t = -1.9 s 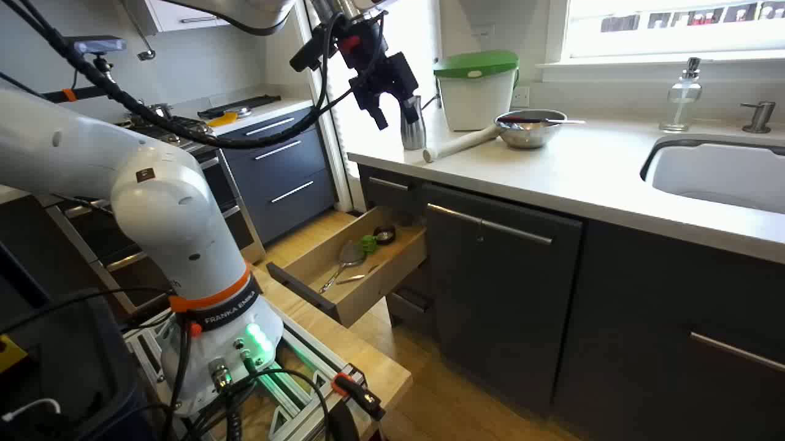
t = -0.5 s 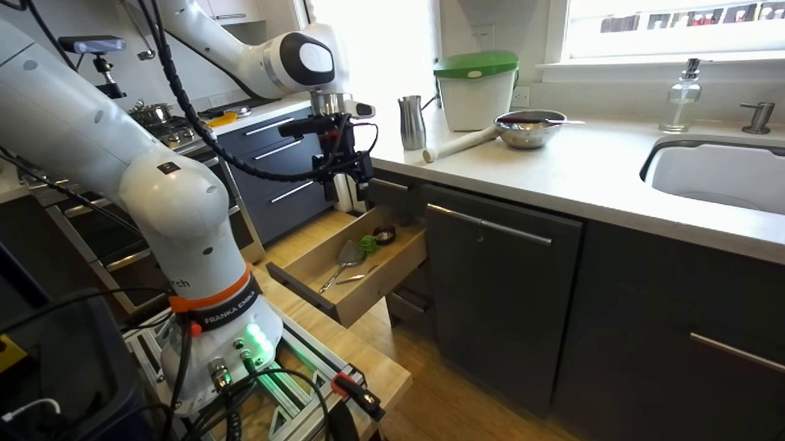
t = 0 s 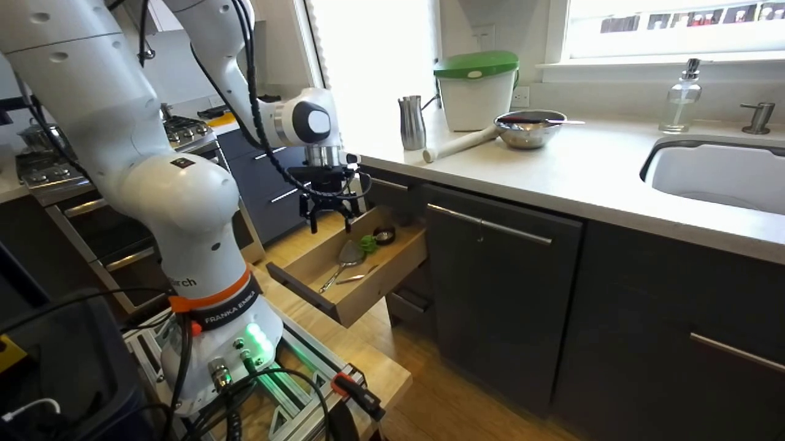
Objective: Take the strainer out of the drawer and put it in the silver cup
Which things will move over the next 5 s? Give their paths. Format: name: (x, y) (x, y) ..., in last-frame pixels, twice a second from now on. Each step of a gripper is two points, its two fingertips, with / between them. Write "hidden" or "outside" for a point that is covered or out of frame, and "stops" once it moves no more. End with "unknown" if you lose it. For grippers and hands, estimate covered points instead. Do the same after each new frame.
gripper: (348, 231)/(317, 232) (337, 257)/(306, 258) (342, 255)/(313, 256) (346, 262)/(319, 263) (347, 275)/(323, 273) (343, 272)/(326, 271) (339, 273)/(328, 272) (349, 265)/(325, 265) (349, 267)/(327, 267) (345, 270)/(336, 270) (336, 261)/(333, 261)

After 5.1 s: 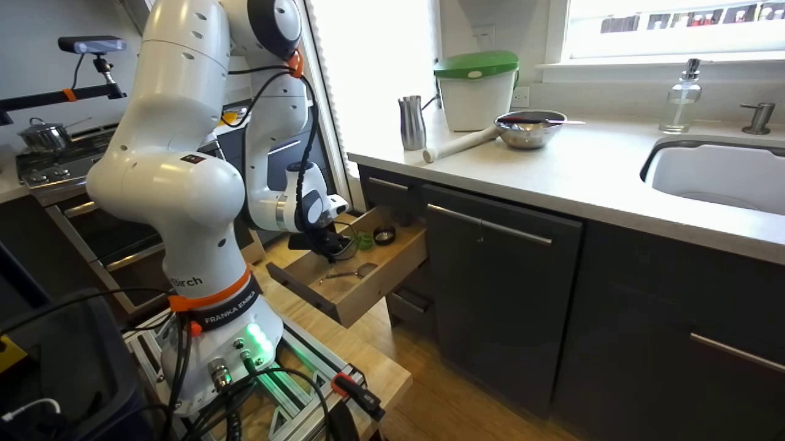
metal mesh strainer: (339, 256) (342, 251) (336, 220) (336, 182) (339, 147) (346, 130) (351, 99) (355, 59) (363, 29) (375, 15) (386, 26)
gripper: (334, 260)/(331, 260) (341, 254)/(340, 254) (330, 230)/(329, 230) (326, 197)/(325, 197) (330, 153)/(329, 153) (345, 133)/(344, 133) (355, 126)/(354, 126) (353, 70)/(352, 70) (362, 48)/(361, 49) (379, 4)/(378, 4) (398, 27)/(397, 27)

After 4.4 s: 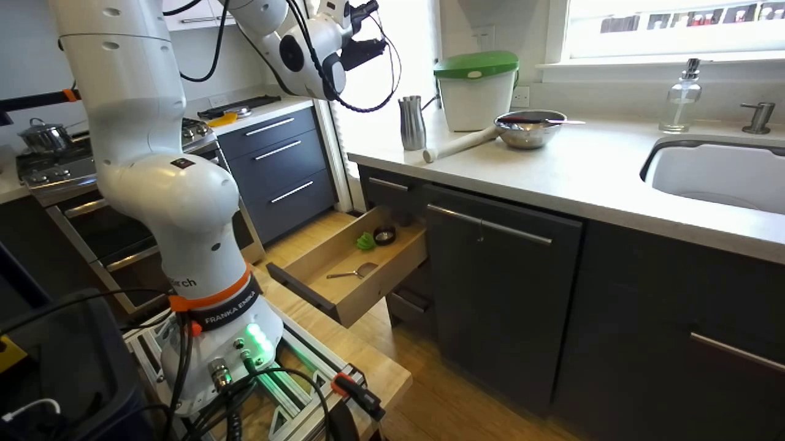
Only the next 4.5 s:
metal mesh strainer: (373, 12) (384, 24) (395, 35) (403, 46) (399, 57) (398, 67) (400, 78) (403, 96) (404, 106) (402, 107)
gripper: (375, 3)/(374, 4) (395, 21)/(394, 21) (397, 49)/(397, 50) (407, 53)/(406, 53) (399, 64)/(399, 64) (404, 76)/(403, 76) (398, 95)/(397, 95) (401, 95)/(395, 98) (396, 86)/(380, 93) (369, 35)/(353, 46)

